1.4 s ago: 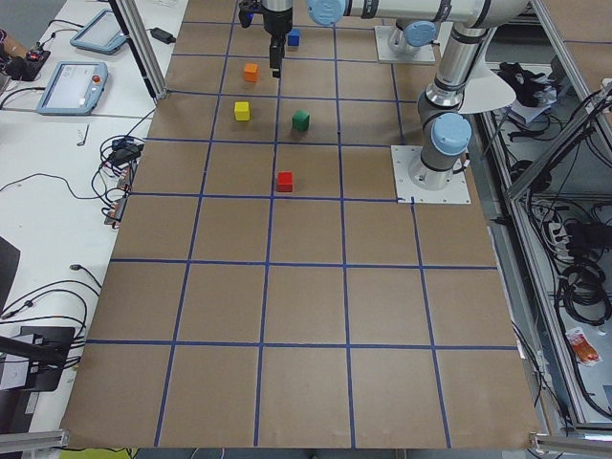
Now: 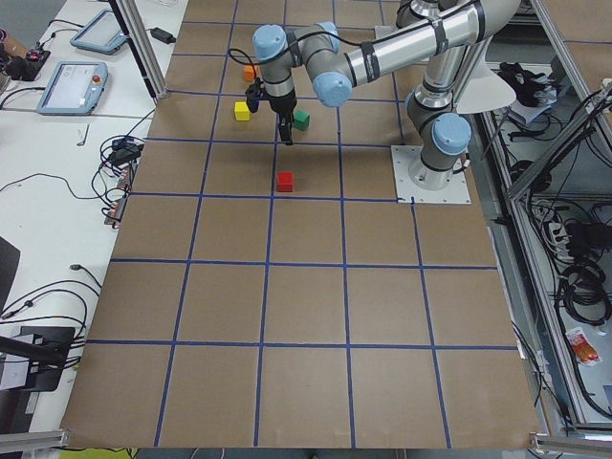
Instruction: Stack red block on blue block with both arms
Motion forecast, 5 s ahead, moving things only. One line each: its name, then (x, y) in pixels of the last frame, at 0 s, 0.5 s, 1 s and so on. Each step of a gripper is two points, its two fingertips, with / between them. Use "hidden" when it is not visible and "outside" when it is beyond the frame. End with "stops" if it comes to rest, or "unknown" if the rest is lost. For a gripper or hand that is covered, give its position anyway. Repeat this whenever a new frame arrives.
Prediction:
red block: (285, 182) (285, 182) (284, 177) (283, 165) (277, 133) (270, 92) (271, 88) (273, 91) stops
robot's left gripper: (291, 173)/(293, 152) (289, 189)/(292, 169) (284, 192)/(288, 174) (282, 182)/(284, 170) (276, 142)/(279, 131) (270, 92)/(270, 82) (272, 88)/(273, 78) (276, 93)/(277, 84) (273, 94)/(275, 79) (258, 94)/(261, 77) (261, 88)/(266, 70)
robot's right gripper: outside outside outside outside outside outside outside outside outside outside (306, 8)/outside

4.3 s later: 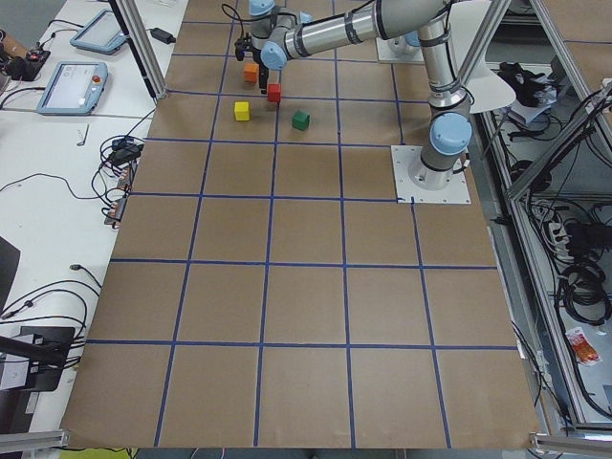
robot's left gripper: (263, 94)/(265, 78) (256, 93)/(261, 75) (271, 74)/(276, 55) (273, 73)/(277, 54) (278, 73)/(282, 54) stops
robot's right gripper: outside (311, 4)/outside (295, 15)/(295, 3) (280, 36)/(278, 23) (274, 64)/(274, 50) (275, 82)/(277, 69) (276, 92)/(278, 79) (277, 96)/(279, 83) (278, 97)/(279, 88) (272, 81)/(274, 73) (276, 40)/(278, 32)

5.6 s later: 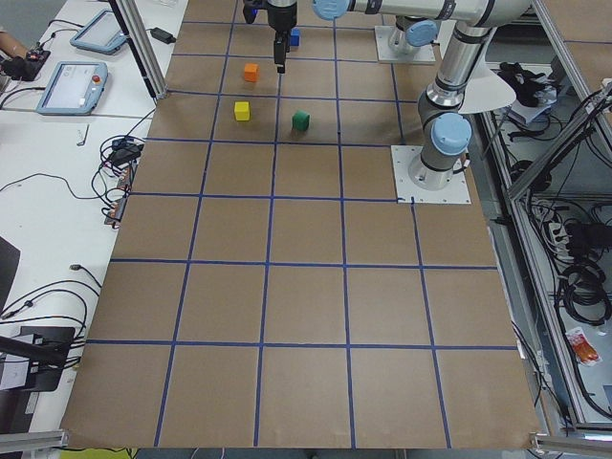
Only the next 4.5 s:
robot's right gripper: (285, 10)/(286, 2) (292, 11)/(293, 3) (296, 21)/(296, 14) (297, 26)/(298, 19) (299, 28)/(299, 22) (299, 29)/(300, 22) (299, 27)/(299, 16) (293, 6)/outside outside outside

